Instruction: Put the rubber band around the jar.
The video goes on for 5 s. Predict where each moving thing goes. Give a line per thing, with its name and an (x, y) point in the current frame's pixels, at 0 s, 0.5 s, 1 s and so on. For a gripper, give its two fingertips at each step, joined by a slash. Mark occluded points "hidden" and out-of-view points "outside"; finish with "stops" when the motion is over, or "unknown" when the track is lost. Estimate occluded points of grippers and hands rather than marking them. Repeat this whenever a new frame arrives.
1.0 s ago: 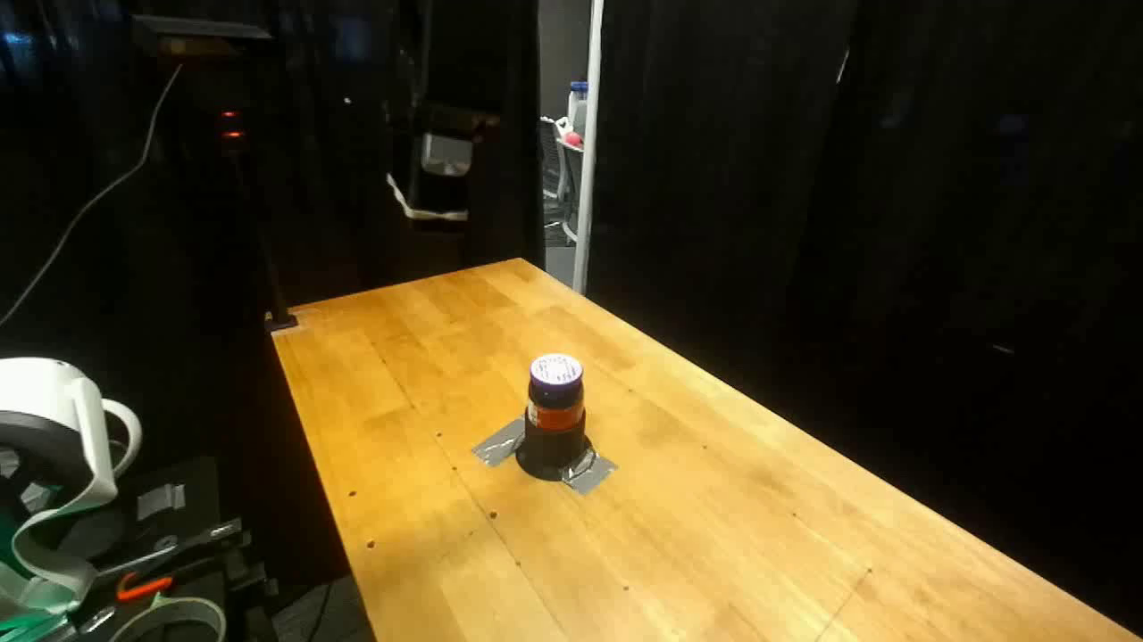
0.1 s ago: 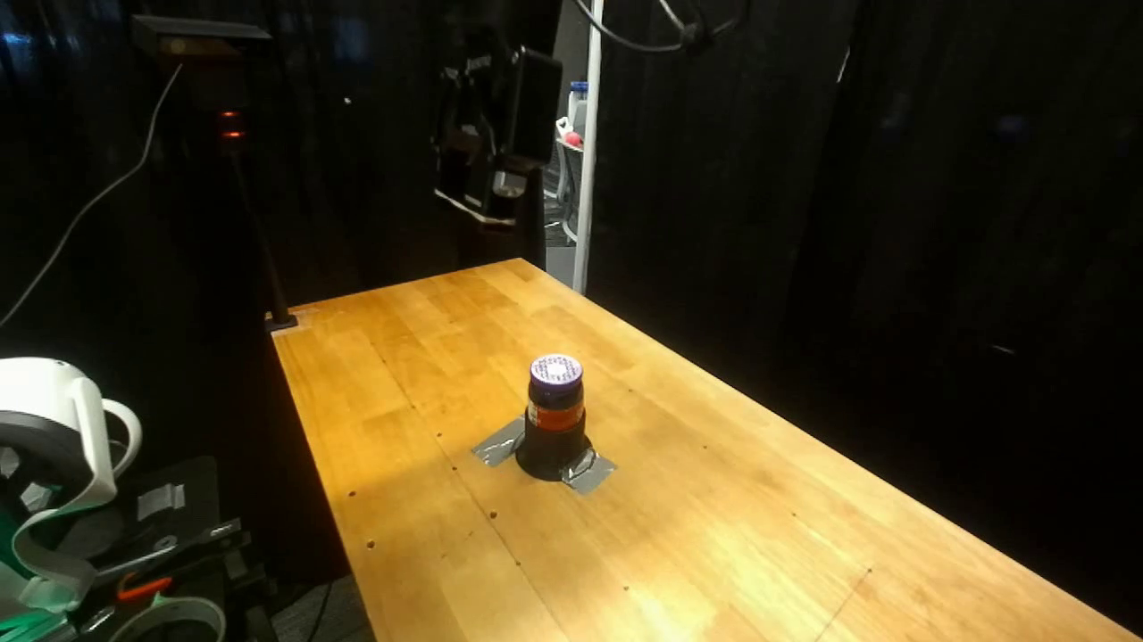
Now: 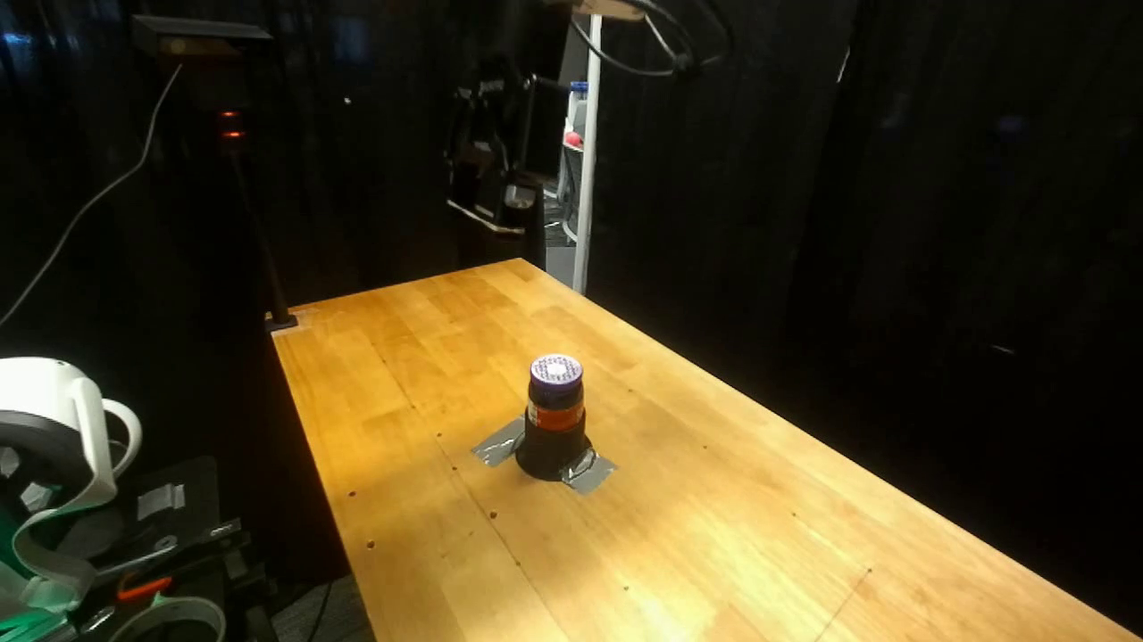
thin white rubber band: (484, 219) (518, 274) (553, 329) (580, 375) (571, 380) (551, 371) (546, 395) (543, 401) stops
gripper: (507, 240)/(463, 221) (586, 313)/(558, 289) (593, 359)/(571, 334) (592, 390)/(573, 364) (575, 394)/(557, 369) (551, 394)/(534, 364) (547, 415)/(534, 380) (535, 413)/(525, 373) (522, 426)/(517, 389) (519, 418)/(518, 407) (522, 411)/(521, 408)

